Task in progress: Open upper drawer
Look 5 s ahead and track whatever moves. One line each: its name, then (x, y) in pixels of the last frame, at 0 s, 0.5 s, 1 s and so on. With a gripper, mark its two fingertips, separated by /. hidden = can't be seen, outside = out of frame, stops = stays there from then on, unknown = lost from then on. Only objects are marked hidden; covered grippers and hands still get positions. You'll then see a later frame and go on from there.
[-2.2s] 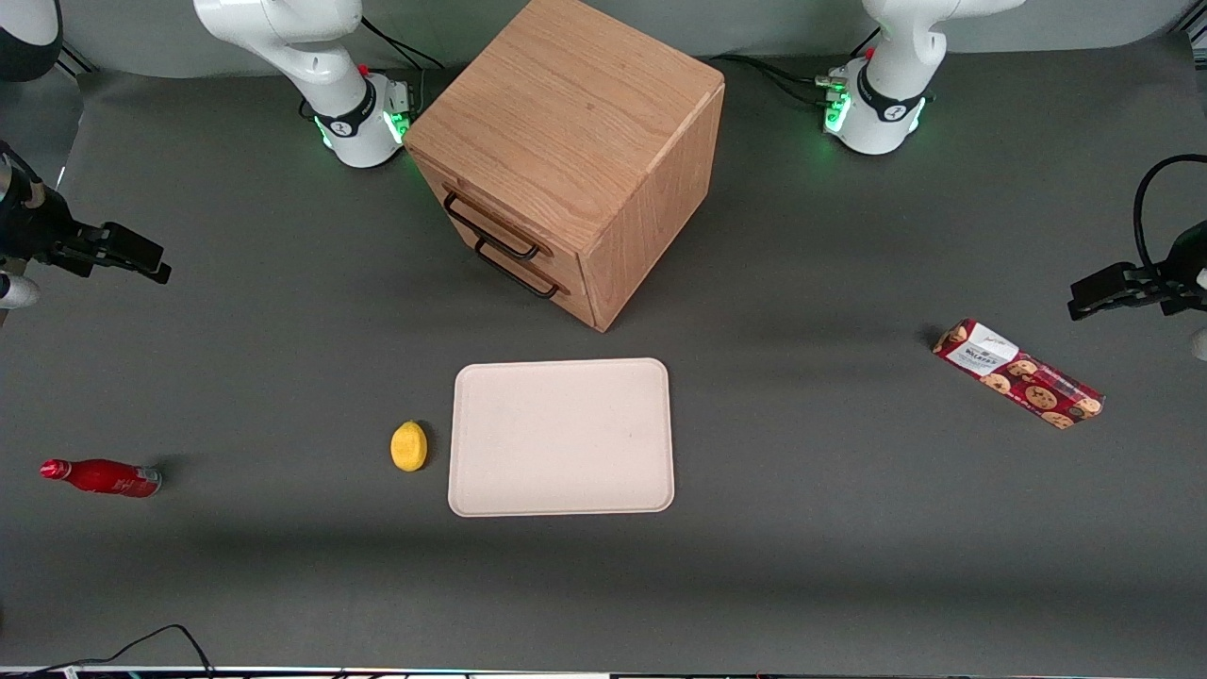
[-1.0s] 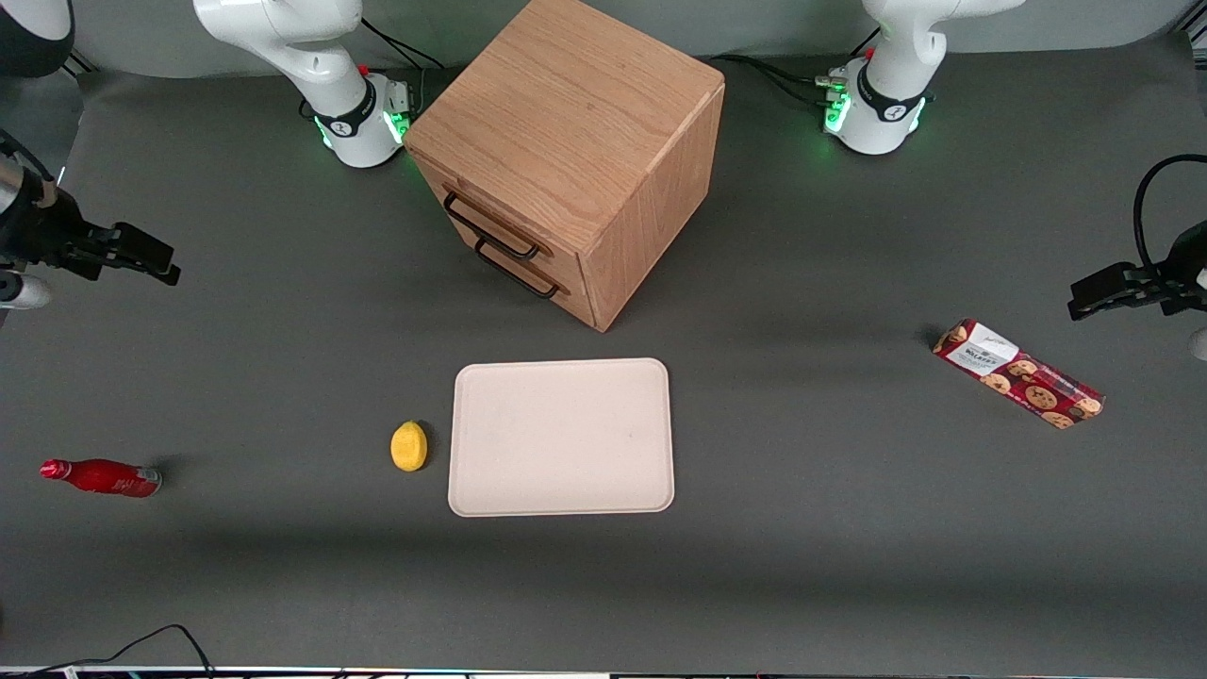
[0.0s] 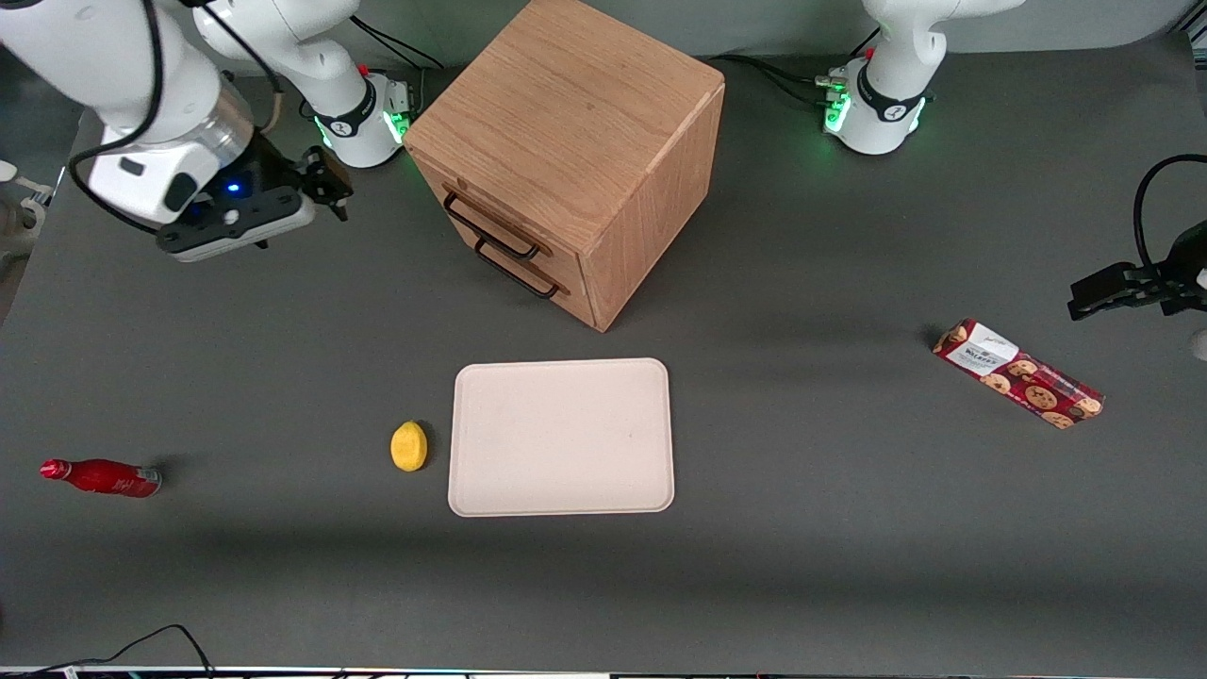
upper wooden drawer: (556, 166) (556, 166) (556, 166) (556, 166) (556, 166) (556, 166) (552, 171) (548, 175) (542, 183) (527, 201) (512, 218)
gripper: (266, 241)/(340, 216) (358, 221)/(421, 185) (389, 225)/(449, 186) (425, 231)/(472, 186) (439, 254)/(478, 207) (444, 266)/(483, 222) (455, 272)/(491, 228) (455, 284)/(488, 237) (445, 299)/(477, 251) (434, 320)/(466, 271) (420, 346)/(450, 295)

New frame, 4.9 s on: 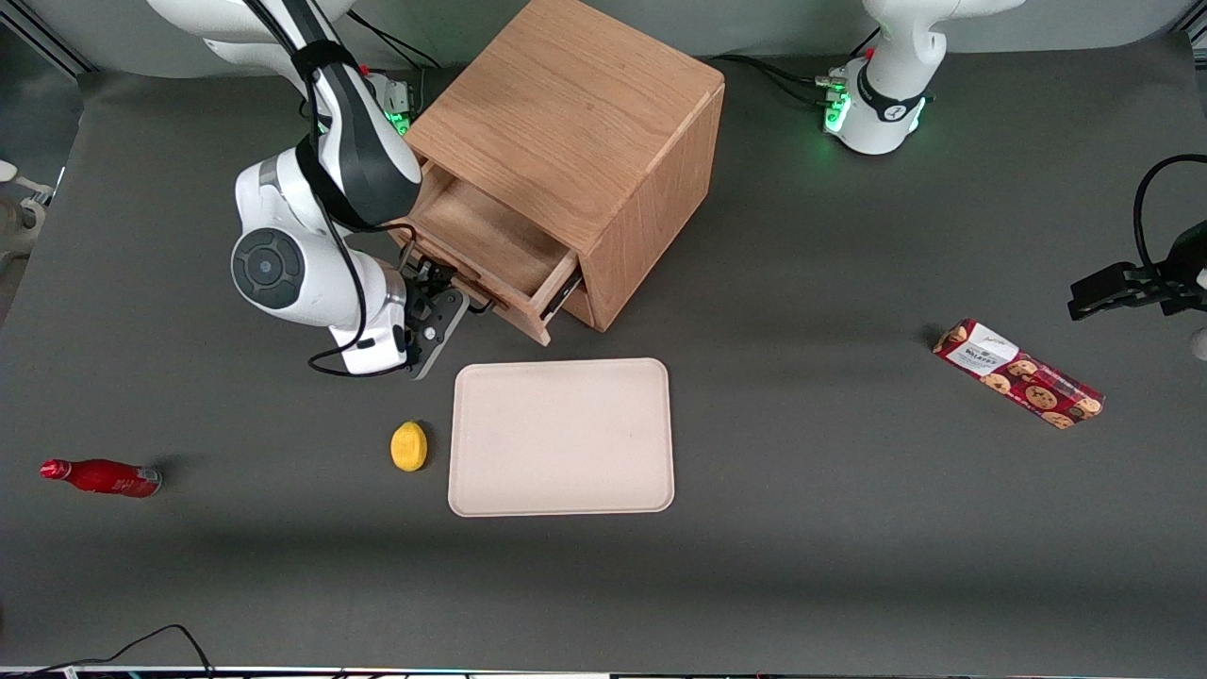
upper wooden drawer: (515, 215) (503, 228) (490, 242) (481, 253) (471, 264) (463, 273) (456, 281) stops
gripper: (421, 341)/(452, 291) (412, 360)/(442, 309) (398, 376)/(427, 324) (388, 389)/(418, 336) (379, 405)/(408, 351) (371, 415)/(400, 361) (361, 425)/(391, 371) (360, 431)/(391, 376) (318, 424)/(358, 367) (291, 374)/(345, 327) (279, 318)/(348, 294)

